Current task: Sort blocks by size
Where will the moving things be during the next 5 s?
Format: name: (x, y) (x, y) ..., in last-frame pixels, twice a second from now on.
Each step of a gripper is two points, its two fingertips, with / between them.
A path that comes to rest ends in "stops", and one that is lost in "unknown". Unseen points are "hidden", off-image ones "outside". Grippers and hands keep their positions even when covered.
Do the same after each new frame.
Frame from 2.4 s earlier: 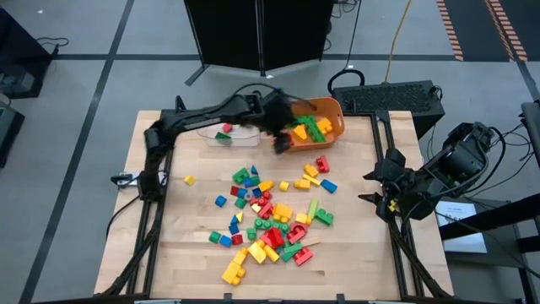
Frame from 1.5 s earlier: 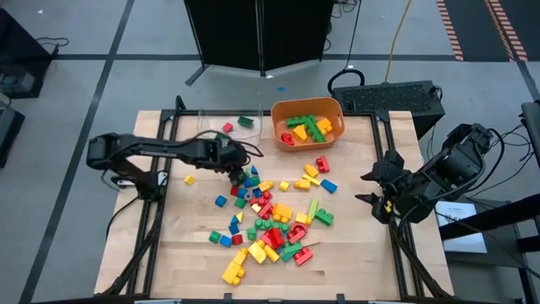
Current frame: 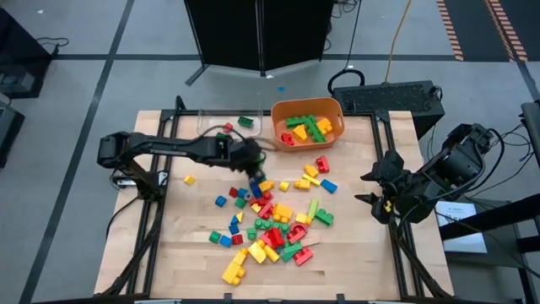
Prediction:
green studded brick: (259, 159) (283, 125) (297, 127) (301, 133) stops
small yellow cube: (189, 180) (189, 180) (189, 180) (189, 180) hidden hidden hidden hidden hidden hidden (213, 181)
robot's left gripper: (257, 161)/(261, 166) (285, 121)/(289, 125) (290, 113)/(299, 125) (225, 134)/(235, 147) (186, 172)/(201, 180) (183, 184)/(196, 192) (185, 179)/(197, 187) (189, 178)/(198, 186) (198, 182)/(202, 185) (209, 181)/(212, 183) (221, 173)/(221, 173)

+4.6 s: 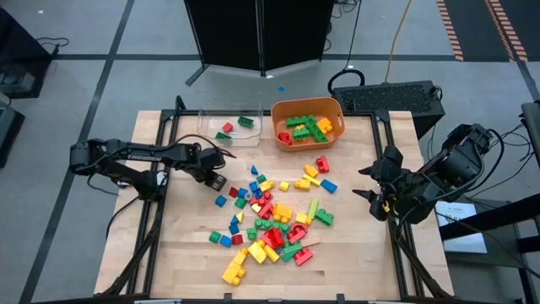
small yellow cube: hidden (213, 181) (213, 181) (210, 183) hidden hidden hidden hidden hidden (250, 130) (250, 130)
robot's left gripper: (211, 180)/(214, 182) (223, 172)/(224, 173) (221, 170)/(217, 183) (215, 173)/(209, 188) (215, 176)/(209, 191) (214, 181)/(209, 191) (217, 178)/(214, 184) (233, 139)/(234, 146) (222, 113)/(226, 121) (224, 130)/(228, 146) (235, 174)/(232, 190)

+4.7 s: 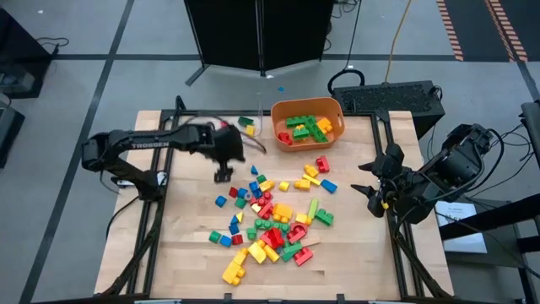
small red cube: (234, 192) (234, 192) (234, 192) hidden hidden hidden hidden hidden hidden (246, 138) (246, 138)
robot's left gripper: (235, 156)/(235, 172) (233, 179)/(230, 194) (235, 186)/(232, 200) (234, 192)/(234, 195) (237, 181)/(236, 184) (236, 133)/(237, 136) (227, 109)/(229, 112) (227, 107)/(232, 120) (252, 157)/(248, 170) (257, 166)/(252, 178) (255, 166)/(251, 177)

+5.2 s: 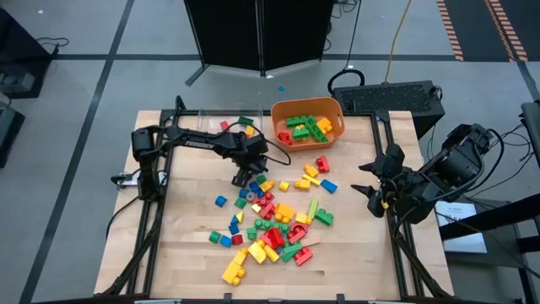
robot's left gripper: (255, 166)/(252, 175) (254, 168)/(253, 171) (256, 142)/(256, 147) (230, 109)/(232, 114) (227, 115)/(231, 125) (241, 123)/(244, 138) (290, 146)/(292, 163) (299, 174)/(300, 190) (301, 178)/(301, 193) (302, 182)/(302, 197) (304, 185)/(304, 191)
robot's right gripper: (353, 185)/(360, 168) (353, 184)/(360, 168) (352, 181)/(360, 164) (350, 173)/(359, 157) (344, 171)/(354, 156) (344, 175)/(353, 159) stops

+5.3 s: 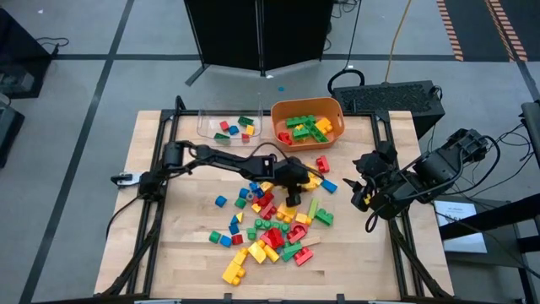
yellow studded brick: (308, 183) (302, 129) (289, 128) hidden (284, 127) stops
yellow studded brick: (267, 186) (267, 186) (267, 186) (267, 186) (267, 186) (267, 186) hidden hidden hidden (283, 110) (290, 128)
small green cube: hidden (261, 179) (261, 179) (261, 179) (261, 179) hidden hidden hidden hidden (268, 187) (268, 187)
robot's left gripper: (306, 183)/(307, 189) (299, 127)/(303, 133) (289, 118)/(295, 129) (293, 135)/(295, 150) (266, 163)/(272, 176) (265, 173)/(272, 185) (263, 177)/(269, 189) (267, 184)/(269, 189) (285, 167)/(288, 173) (280, 111)/(285, 115) (284, 117)/(291, 130)

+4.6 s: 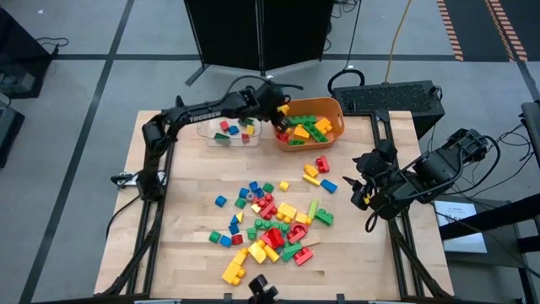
yellow studded brick: (283, 110) (292, 133) stops
small yellow cube: (283, 186) (283, 186) (283, 186) (283, 186) hidden hidden hidden hidden hidden hidden (237, 139)
robot's left gripper: (279, 111)/(284, 116) (284, 121)/(290, 133) (285, 154)/(287, 169) (282, 166)/(292, 176) (279, 181)/(288, 192) (282, 184)/(288, 191) (284, 178)/(288, 184) (238, 107)/(244, 111) (225, 119)/(231, 127) (235, 124)/(242, 139) (257, 170)/(249, 188)

